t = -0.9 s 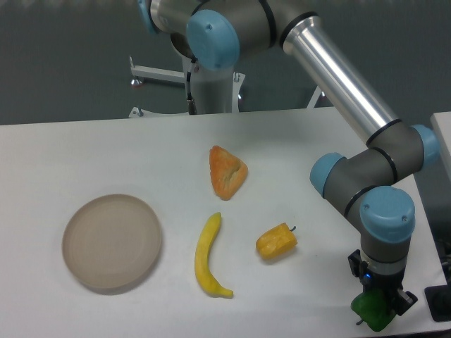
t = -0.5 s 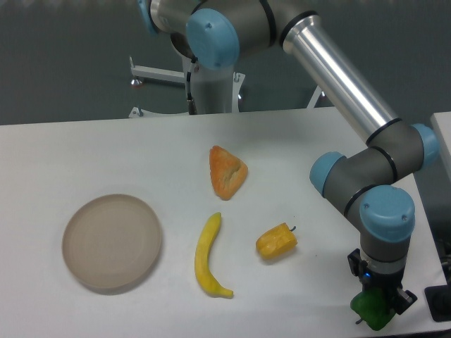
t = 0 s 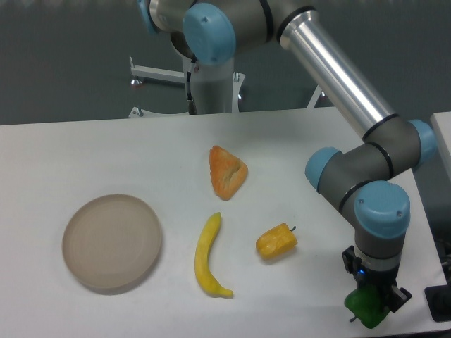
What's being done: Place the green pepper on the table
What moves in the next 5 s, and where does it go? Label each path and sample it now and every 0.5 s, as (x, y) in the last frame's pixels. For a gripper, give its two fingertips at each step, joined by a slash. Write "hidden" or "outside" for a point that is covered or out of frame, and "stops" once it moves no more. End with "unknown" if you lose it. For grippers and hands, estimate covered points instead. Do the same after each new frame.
green pepper: (366, 306) (347, 281) (346, 225) (336, 191) (322, 178) (310, 169) (303, 169) stops
gripper: (382, 306)/(369, 294) (360, 282)/(348, 270) (359, 223)/(349, 212) (351, 184)/(343, 173) (331, 175)/(323, 164) (318, 168)/(309, 159) (310, 169)/(301, 160) (307, 169)/(298, 160) (306, 170)/(297, 161) (307, 171)/(297, 161) (319, 176)/(295, 152)

